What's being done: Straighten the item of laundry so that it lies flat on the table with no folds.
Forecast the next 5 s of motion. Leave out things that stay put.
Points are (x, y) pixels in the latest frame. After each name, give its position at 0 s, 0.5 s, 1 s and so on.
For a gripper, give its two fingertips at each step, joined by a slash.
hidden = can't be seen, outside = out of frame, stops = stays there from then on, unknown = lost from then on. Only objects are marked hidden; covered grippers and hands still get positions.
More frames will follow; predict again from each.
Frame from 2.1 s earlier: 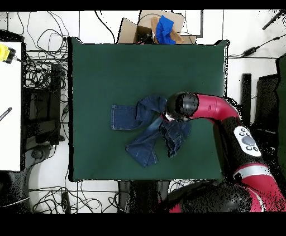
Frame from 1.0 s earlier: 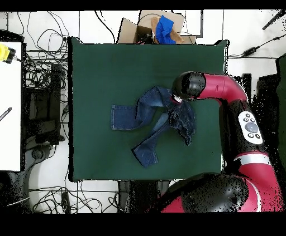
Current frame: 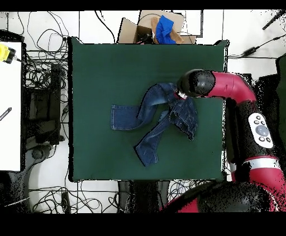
gripper: (178, 89)/(178, 89) (174, 90)/(174, 89) (171, 93)/(174, 85) (171, 91)/(174, 83) (172, 92)/(174, 84) (180, 98)/(183, 89) (185, 111)/(189, 100) (182, 131)/(188, 121) (178, 142)/(185, 134) (168, 150)/(175, 143) (164, 159)/(170, 154)

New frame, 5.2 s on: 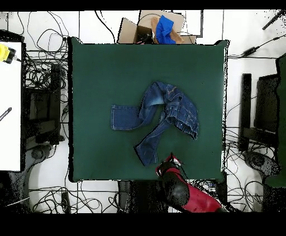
gripper: (161, 160)/(167, 154) (155, 162)/(160, 156) (155, 162)/(161, 156) (155, 162)/(161, 156) (155, 162)/(161, 156) (155, 160)/(160, 155) (158, 154)/(163, 148) (157, 144)/(162, 138) (157, 136)/(162, 130) (155, 131)/(160, 126) (155, 131)/(160, 126)

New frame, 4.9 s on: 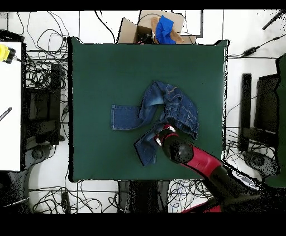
blue denim jeans: (159, 117) (159, 117) (158, 116) (158, 116) (158, 115) (159, 114) (160, 113) (161, 112) stops
gripper: (155, 131)/(160, 126) (155, 132)/(160, 126) (153, 129)/(158, 122) (154, 129)/(158, 122) (154, 127)/(158, 121) (159, 122)/(163, 115) (165, 112)/(170, 105) (170, 109)/(175, 101) (171, 109)/(176, 101) stops

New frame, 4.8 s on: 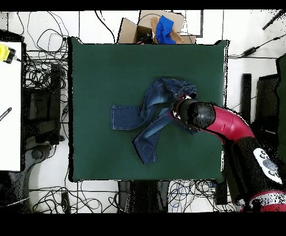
blue denim jeans: (162, 112) (163, 111) (164, 111) (164, 110) (164, 110) (165, 110) (165, 110) (166, 108) stops
gripper: (172, 108)/(177, 101) (173, 107)/(177, 100) (175, 105)/(180, 97) (177, 102)/(182, 95) (177, 102)/(182, 95) (180, 103)/(185, 96) (178, 104)/(184, 97) (182, 94)/(188, 87) (187, 85)/(193, 78) (191, 79)/(197, 72) (198, 76)/(203, 69)

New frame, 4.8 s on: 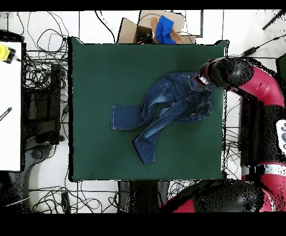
gripper: (196, 76)/(202, 69) (203, 75)/(209, 67) (199, 83)/(205, 76) (187, 96)/(193, 89) (183, 111)/(188, 104) (182, 118)/(188, 112) (182, 118)/(188, 113) (182, 118)/(184, 116) (183, 118)/(183, 118) stops

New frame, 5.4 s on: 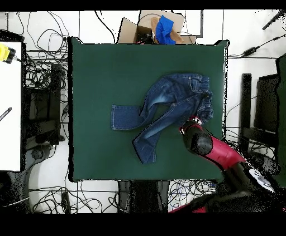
blue denim jeans: (168, 109) (177, 114) (186, 122) (189, 130) (189, 134) stops
gripper: (187, 120)/(187, 120) (204, 131)/(204, 131) (216, 144)/(216, 144) (222, 156)/(222, 156) (220, 164)/(220, 164) (220, 167)/(223, 165) (219, 171)/(226, 167) (220, 171)/(227, 168) (218, 178)/(225, 174) (205, 191)/(213, 186) (184, 194)/(191, 189)

